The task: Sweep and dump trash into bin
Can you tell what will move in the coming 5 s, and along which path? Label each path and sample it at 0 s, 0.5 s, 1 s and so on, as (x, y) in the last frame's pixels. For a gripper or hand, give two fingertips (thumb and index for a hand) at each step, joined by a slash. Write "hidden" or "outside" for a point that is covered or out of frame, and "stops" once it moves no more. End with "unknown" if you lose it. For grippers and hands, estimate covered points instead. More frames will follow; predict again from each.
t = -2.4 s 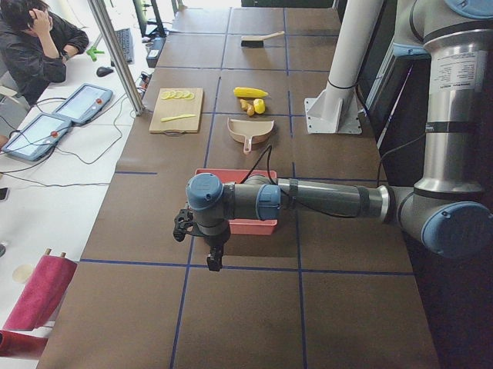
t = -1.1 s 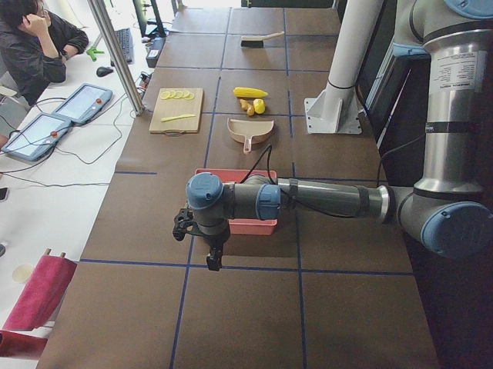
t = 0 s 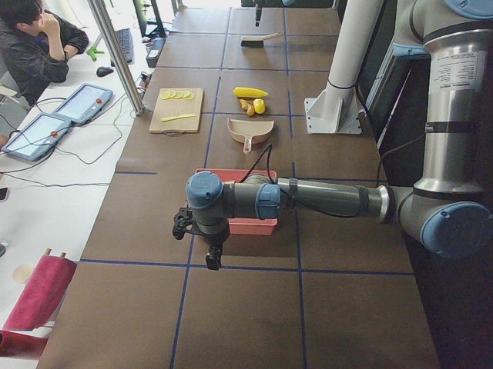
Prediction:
hand on the left: (40, 21)/(42, 14) (38, 22)/(38, 15) (35, 24)/(33, 16) (38, 24)/(34, 16) (40, 23)/(37, 14) (41, 23)/(39, 13) (38, 24)/(39, 15) (35, 26)/(38, 17) stops
robot's left gripper: (218, 265)/(224, 238) (217, 262)/(223, 235) (210, 221)/(218, 198) (218, 197)/(224, 177) (220, 203)/(226, 182) (220, 204)/(226, 183) (221, 204)/(227, 183) (221, 203)/(227, 182) (221, 202)/(227, 181) (213, 188)/(221, 168) (210, 163)/(223, 146)
robot's right gripper: (257, 25)/(257, 18) (261, 28)/(261, 22) (261, 29)/(261, 23) (262, 30)/(261, 23) (264, 35)/(264, 29) (270, 40)/(269, 33) (272, 41)/(272, 37) (272, 41)/(271, 39) (268, 41)/(267, 39) (263, 42)/(263, 40) (263, 43)/(263, 41)

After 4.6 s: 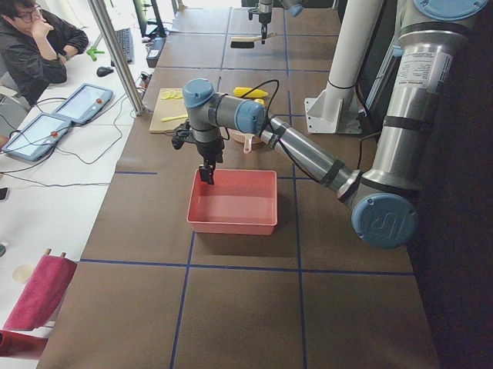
robot's left gripper: (211, 183)/(220, 163) (211, 155)/(226, 139) (226, 133)/(244, 124) (236, 127)/(256, 123) (234, 129)/(254, 128) (236, 134)/(256, 135) (234, 139)/(253, 140) (236, 143)/(255, 143) (238, 145)/(256, 144) (245, 145)/(251, 145) (244, 144)/(250, 144)

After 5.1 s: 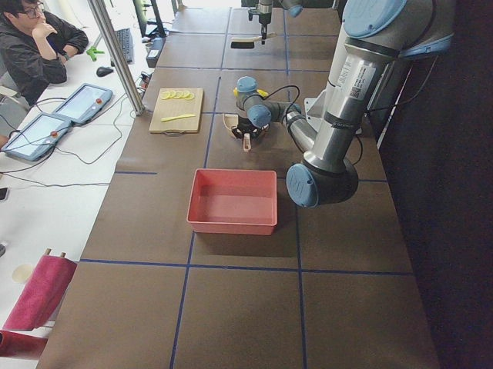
hand brush with black bristles: (248, 41) (248, 41) (248, 42) (249, 43) (250, 47) (252, 56) (255, 64) (257, 73) (258, 80) (260, 85) (261, 88)
robot's right gripper: (263, 43)/(263, 41) (263, 43)/(263, 41) (263, 43)/(263, 41) (263, 43)/(263, 41) (264, 47)/(264, 45) (268, 54)/(268, 52) (272, 65)/(272, 63) (275, 76)/(275, 74) (276, 85)/(276, 83) (278, 91)/(278, 88) (280, 94)/(280, 92)

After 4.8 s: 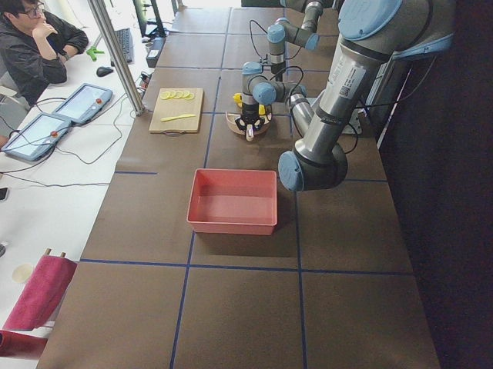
hand brush with black bristles: (260, 87) (261, 90) (262, 94) (263, 97) (264, 100) (264, 103) (265, 105) (265, 106) (265, 106) (263, 103) (258, 97)
yellow corn cob: (250, 98) (250, 101) (250, 105) (250, 108) (250, 110) stops
small yellow potato: (261, 109) (262, 111) (264, 113) (265, 114) (265, 116) stops
robot's right gripper: (280, 93)/(280, 90) (280, 97)/(280, 95) (281, 101)/(281, 99) (282, 103)/(281, 100) (282, 106)/(281, 104) (282, 109)/(281, 107) (282, 110)/(282, 108) (283, 111)/(282, 110) (283, 111)/(282, 109) (281, 108)/(280, 106) (279, 102)/(279, 99)

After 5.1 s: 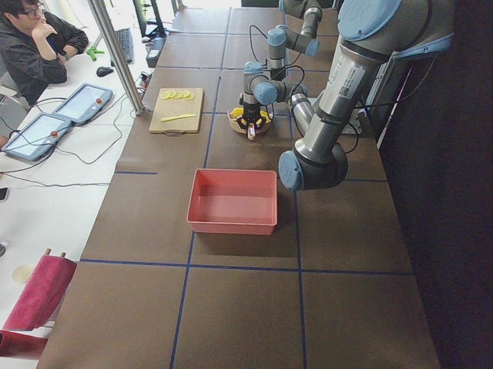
beige dustpan: (250, 123) (245, 118) (240, 112) (233, 112) (223, 119) (218, 134) (215, 153) (216, 170) (218, 187) (220, 201) (222, 207)
hand brush with black bristles: (258, 97) (255, 94) (251, 91) (250, 90) (251, 91) (252, 92) stops
yellow corn cob: (250, 113) (243, 108) (237, 103) (229, 102) (219, 107) (214, 123) (211, 142) (212, 158) (213, 173) (215, 186) (219, 189)
tan ginger root: (246, 121) (241, 116) (236, 110) (228, 111) (217, 117) (212, 133) (208, 152) (209, 168) (210, 185) (212, 198) (220, 202)
small yellow potato: (263, 118) (258, 113) (254, 107) (251, 105) hidden hidden (231, 151) (233, 168) (236, 184) (239, 197) (245, 200)
robot's left gripper: (248, 136)/(254, 136) (246, 134)/(252, 134) (242, 128)/(248, 128) (237, 126)/(243, 124) (228, 135)/(234, 134) (216, 154)/(224, 153) (216, 177)/(224, 177) (219, 198)/(227, 198) (214, 214)/(222, 214) (210, 225)/(219, 226) (213, 224)/(222, 226)

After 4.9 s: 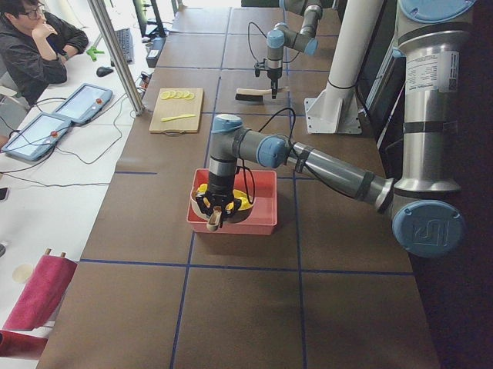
beige dustpan: (222, 207) (225, 207) (227, 206) (227, 199) (228, 173) (229, 147) (235, 135) (245, 130) (253, 126) stops
yellow corn cob: (218, 190) (226, 188) (231, 186) stops
tan ginger root: (218, 201) (230, 205) (239, 207) stops
small yellow potato: (243, 201) (256, 196) (266, 192) stops
robot's left gripper: (212, 225)/(221, 227) (216, 222)/(225, 223) (216, 222)/(225, 223) (217, 215)/(226, 217) (214, 193)/(223, 194) (218, 166)/(225, 166) (240, 142)/(247, 142) (255, 137)/(261, 136) (253, 139)/(259, 139) (252, 139)/(258, 139) (249, 137)/(259, 137)

